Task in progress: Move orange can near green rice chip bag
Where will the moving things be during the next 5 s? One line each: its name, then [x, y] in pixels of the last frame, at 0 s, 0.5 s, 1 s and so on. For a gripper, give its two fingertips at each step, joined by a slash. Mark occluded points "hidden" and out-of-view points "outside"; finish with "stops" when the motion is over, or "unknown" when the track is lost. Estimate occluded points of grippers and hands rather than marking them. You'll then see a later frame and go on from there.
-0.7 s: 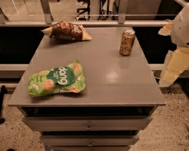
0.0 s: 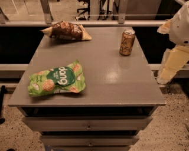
orange soda can: [127, 42] [127, 42] [127, 42] [127, 42] [127, 42] [127, 42] [127, 42] [127, 41] [125, 39] [124, 37] [120, 41]
robot gripper: [159, 82]/[158, 31] [154, 73]/[159, 29] [149, 64]/[159, 27] [143, 57]/[157, 27] [136, 55]/[151, 29] [129, 53]/[144, 32] [123, 52]/[137, 33] [119, 49]/[131, 34] [119, 43]/[126, 32] [118, 39]/[124, 31] [115, 43]/[120, 35]

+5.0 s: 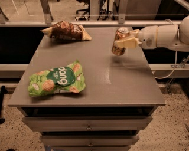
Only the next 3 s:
orange soda can: [120, 41] [112, 50] [103, 56] [96, 60] [92, 63] [91, 64] [91, 64]
robot gripper: [115, 43]/[120, 35] [107, 52]/[113, 44] [99, 58]/[103, 49] [92, 63]/[97, 54] [88, 68]/[93, 56] [90, 72]/[93, 54] [97, 75]/[99, 48]

